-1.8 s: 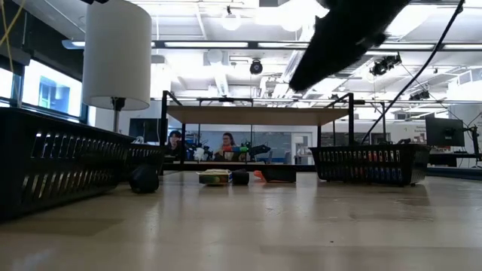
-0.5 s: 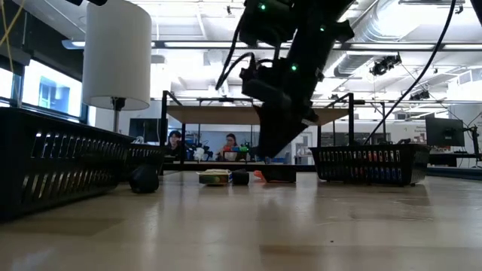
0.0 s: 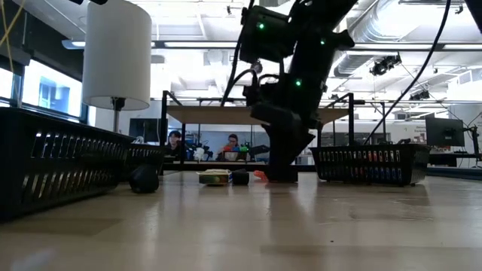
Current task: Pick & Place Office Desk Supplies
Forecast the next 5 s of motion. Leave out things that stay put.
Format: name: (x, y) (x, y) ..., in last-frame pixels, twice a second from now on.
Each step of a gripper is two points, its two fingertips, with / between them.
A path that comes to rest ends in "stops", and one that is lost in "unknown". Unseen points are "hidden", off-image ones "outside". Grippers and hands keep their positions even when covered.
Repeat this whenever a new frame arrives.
black rectangular block: (281, 175) (282, 175) (280, 175) (271, 101) (262, 28) hidden hidden (243, 2) (241, 3) (240, 4) (236, 3)
robot's right gripper: (274, 172)/(281, 170) (280, 181)/(286, 177) (282, 185)/(286, 183) (276, 141)/(276, 141) outside outside outside outside outside outside outside

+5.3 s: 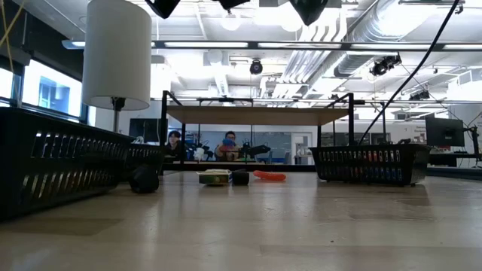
black rectangular block: (231, 1) (191, 14) (111, 53) (105, 120) hidden hidden hidden hidden hidden hidden hidden
robot's left gripper: outside outside (115, 47)/(115, 47) (105, 112)/(105, 112) (108, 119)/(108, 119) (112, 119)/(111, 119) (126, 111)/(126, 110) (190, 58)/(185, 47) (194, 73)/(183, 46) (201, 72)/(198, 31) (227, 12)/outside

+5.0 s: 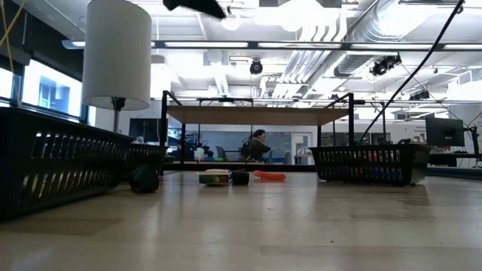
yellow and green box: (215, 178) (215, 178) (215, 178) (215, 178) (214, 178) (209, 177) (207, 176) (206, 176) (203, 157) (148, 87) (74, 36)
robot's left gripper: (227, 18)/outside (194, 130)/(223, 130) (203, 147)/(236, 141) (194, 163)/(229, 161) (196, 171)/(232, 170) (192, 185)/(226, 186) (189, 186)/(220, 185) (188, 185)/(205, 186) (190, 180)/(200, 180) (149, 96)/(159, 89) (6, 39)/(12, 31)

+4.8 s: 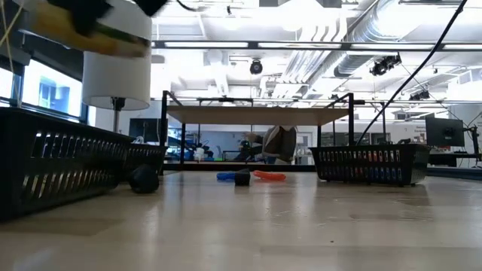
yellow and green box: (87, 32) (60, 41) (39, 26) (44, 60) (49, 94) hidden hidden hidden hidden hidden hidden
robot's left gripper: (73, 49)/(81, 38) (46, 56)/(58, 51) (14, 39)/(27, 30) outside/(9, 92) (1, 119)/(7, 121) outside/(3, 121) (91, 55)/(96, 39) outside (87, 33)/(72, 18) (71, 63)/(36, 36) (61, 46)/(7, 8)
robot's right gripper: outside outside outside outside outside outside outside outside outside (250, 93)/(266, 103) (253, 128)/(272, 133)

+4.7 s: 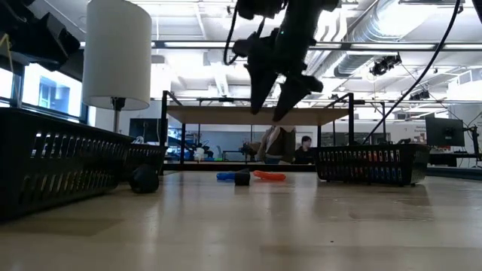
orange coiled cable: (270, 176) (270, 176) (270, 176) (270, 176) (270, 174) (260, 147) (277, 94) (335, 83) (373, 113) (361, 148) (363, 156)
robot's left gripper: (59, 54)/(7, 18) (62, 45)/(7, 6) (69, 40)/(3, 2) (60, 30)/outside (59, 28)/outside (60, 28)/outside (67, 22)/outside (84, 28)/outside (88, 34)/outside (94, 33)/outside (95, 33)/outside
robot's right gripper: (256, 113)/(276, 121) (259, 141)/(277, 146) (249, 159)/(265, 159) (256, 182)/(270, 178) (263, 181)/(266, 180) (253, 161)/(254, 161) (250, 96)/(250, 96) (332, 78)/(332, 78) (364, 123)/(364, 123) (341, 149)/(348, 148) (332, 125)/(345, 125)

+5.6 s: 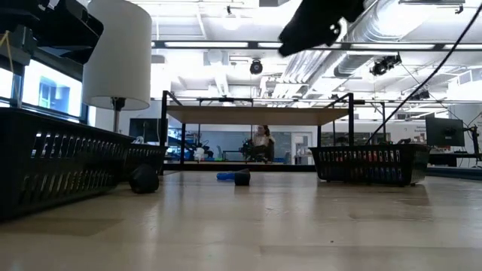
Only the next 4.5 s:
small black block: (242, 178) (242, 178) (242, 178) (242, 178) (242, 178) (242, 178) (242, 178) (238, 167) (205, 108) (222, 23)
robot's left gripper: (91, 35)/outside (88, 35)/outside (88, 37)/outside (88, 38)/(24, 1) (87, 38)/(24, 1) (87, 38)/outside (87, 39)/(24, 2) (87, 39)/(24, 2) (88, 37)/outside (107, 24)/outside
robot's right gripper: (281, 41)/(281, 53) (242, 125)/(243, 119) (245, 169)/(246, 159) (243, 171)/(244, 161) (241, 171)/(241, 163) (241, 177)/(240, 167) (242, 184)/(242, 174) (245, 179)/(245, 179) (213, 106)/(214, 106) outside

